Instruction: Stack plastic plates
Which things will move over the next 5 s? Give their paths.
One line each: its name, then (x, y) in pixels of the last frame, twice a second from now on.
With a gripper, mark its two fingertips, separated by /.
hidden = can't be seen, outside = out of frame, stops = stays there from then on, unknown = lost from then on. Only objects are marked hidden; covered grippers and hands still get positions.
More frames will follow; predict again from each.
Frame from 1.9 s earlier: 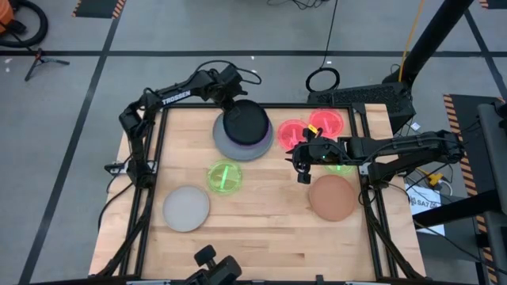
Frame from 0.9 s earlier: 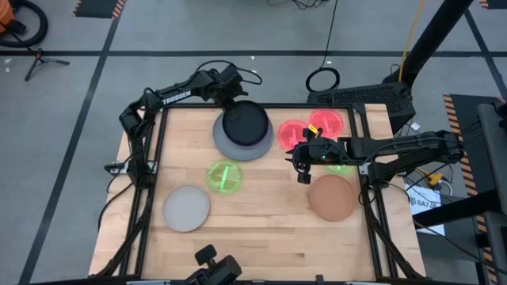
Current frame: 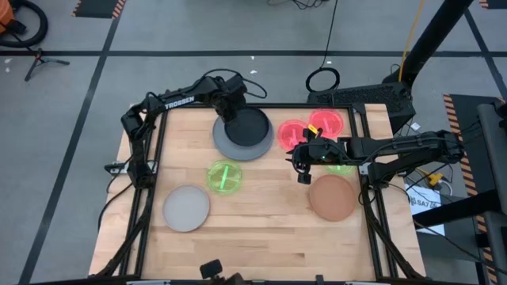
robot's left gripper: (230, 115)/(231, 118) (222, 122)/(223, 126) (217, 132)/(218, 136) (208, 159)/(209, 163) (201, 177)/(202, 181) (202, 167)/(202, 172) (199, 153)/(200, 157) stops
robot's right gripper: (286, 158)/(287, 153) (288, 159)/(288, 154) (286, 158)/(287, 153) (280, 154)/(281, 149) (276, 149)/(278, 144) (267, 159)/(268, 154) (264, 178)/(265, 174) (298, 203)/(302, 199) (307, 204)/(313, 199) (310, 205)/(315, 201) (315, 204)/(319, 200)

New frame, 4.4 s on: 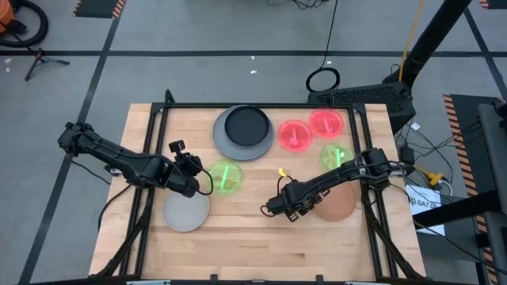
terracotta plate: (333, 198) (334, 198) (333, 192) (308, 178) (283, 164) (257, 150) (252, 134) (248, 124) stops
robot's right gripper: (310, 205)/(315, 201) (314, 203)/(319, 199) (313, 205)/(314, 204) (299, 209)/(299, 209) (278, 193)/(278, 193) (272, 166)/(272, 166) (263, 142)/(263, 142) (262, 141)/(261, 140) (262, 144)/(260, 140) (261, 147)/(262, 140) (287, 165)/(288, 160)

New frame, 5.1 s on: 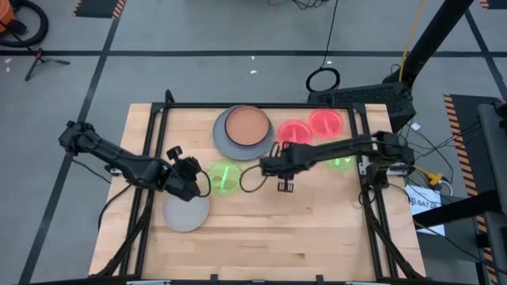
light gray plate: (186, 208) (186, 208) (186, 208) (186, 208) (186, 208) (185, 211) (193, 220) (208, 212) (240, 143) (244, 122) (245, 122)
robot's left gripper: (197, 165)/(199, 169) (193, 194)/(193, 199) (194, 195)/(194, 196) (197, 182)/(197, 184) (198, 183)/(197, 191) (199, 189)/(197, 197) (196, 195)/(196, 195) (214, 193)/(214, 193) (231, 125)/(232, 126) (227, 106)/(227, 106) (229, 108)/(230, 108)

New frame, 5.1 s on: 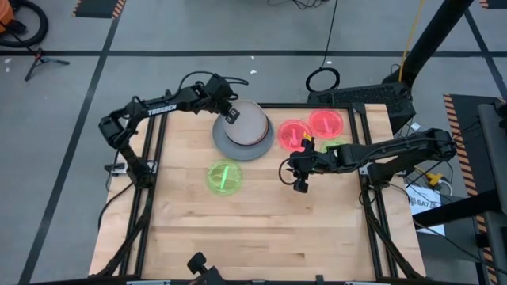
robot's left gripper: (230, 107)/(231, 108) (230, 107)/(231, 109) (230, 109)/(234, 114) (244, 131)/(246, 138) (245, 130)/(246, 138) (229, 128)/(230, 136) (220, 127)/(222, 135) (220, 131)/(222, 139) stops
robot's right gripper: (286, 169)/(287, 164) (287, 169)/(288, 164) (287, 169)/(288, 164) (287, 168)/(288, 164) (273, 159)/(275, 155) (247, 143)/(249, 139) (226, 142)/(227, 138) (231, 140)/(233, 136) (234, 142)/(236, 138) (267, 150)/(269, 146) (288, 153)/(290, 149)

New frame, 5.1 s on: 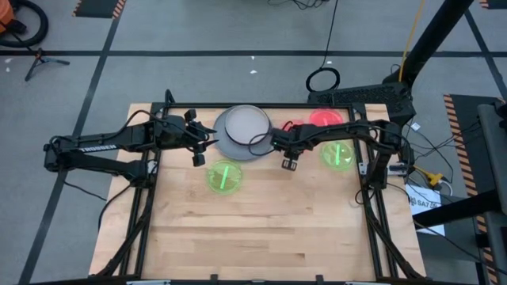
translucent pink plate: (295, 135) (295, 135) (291, 134) (275, 130) (254, 124) (249, 126) stops
robot's right gripper: (289, 152)/(290, 148) (291, 150)/(292, 148) (288, 152)/(288, 152) (274, 141)/(274, 141) (253, 135)/(253, 135) (251, 140)/(251, 139) (252, 142)/(253, 138) (261, 151)/(262, 148) (287, 163)/(288, 161) (313, 152)/(314, 151) (320, 156)/(323, 155)

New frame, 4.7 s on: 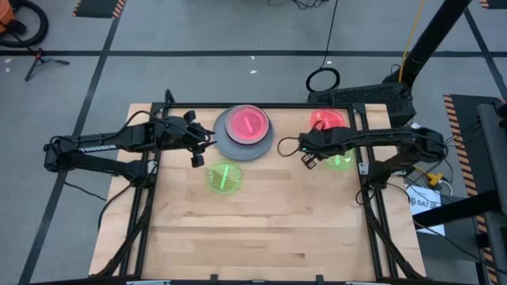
translucent green plate: (337, 154) (337, 154) (337, 154) (336, 154) (325, 149) (291, 136) (276, 133) (262, 130) (255, 129) stops
robot's right gripper: (319, 150)/(320, 150) (317, 158)/(323, 156) (316, 157)/(321, 155) (316, 158)/(316, 157) (303, 154)/(303, 154) (280, 145)/(280, 145) (259, 139)/(259, 139) (257, 140)/(257, 139) (254, 141)/(255, 136) (267, 128)/(269, 124) (273, 137)/(273, 137)

